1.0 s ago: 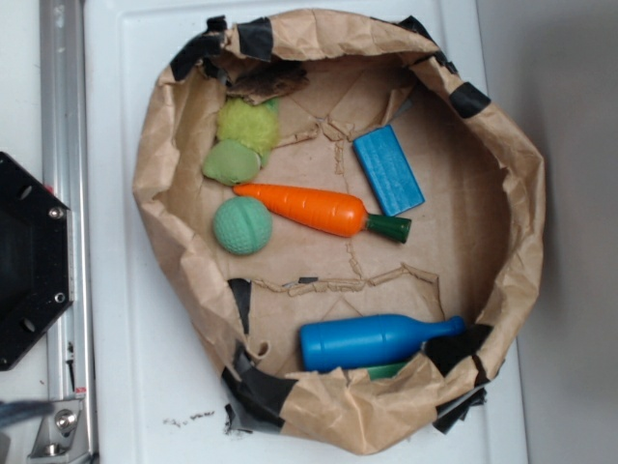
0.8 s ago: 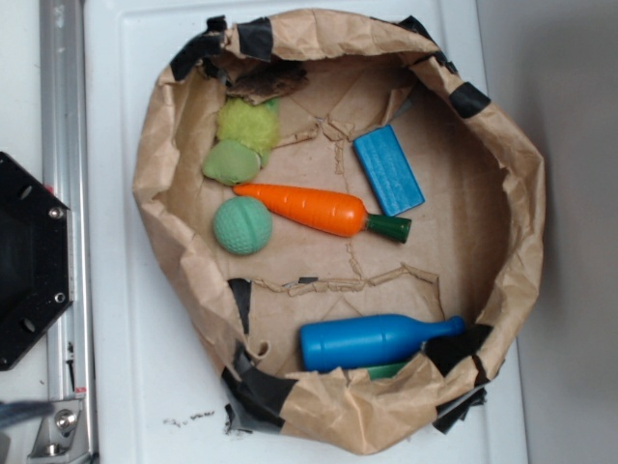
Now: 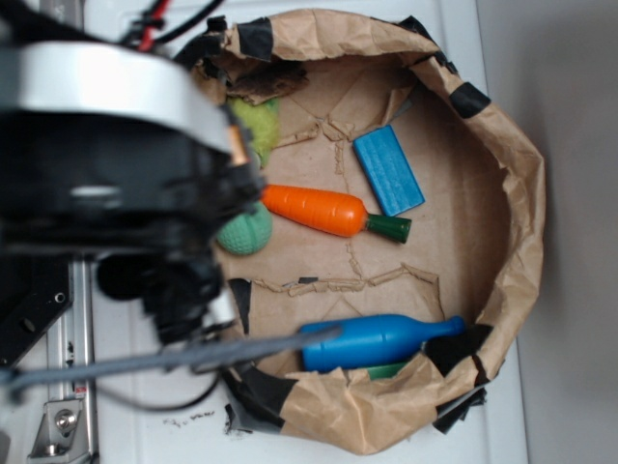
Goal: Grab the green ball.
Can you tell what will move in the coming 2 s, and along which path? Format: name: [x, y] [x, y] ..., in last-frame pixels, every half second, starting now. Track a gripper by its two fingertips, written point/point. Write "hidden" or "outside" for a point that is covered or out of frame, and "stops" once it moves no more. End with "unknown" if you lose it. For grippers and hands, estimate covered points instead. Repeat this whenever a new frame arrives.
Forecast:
robot's right gripper: [184, 169]/[206, 295] [254, 161]/[280, 257] [237, 214]/[253, 300] [247, 237]/[270, 313] [252, 254]/[265, 309]

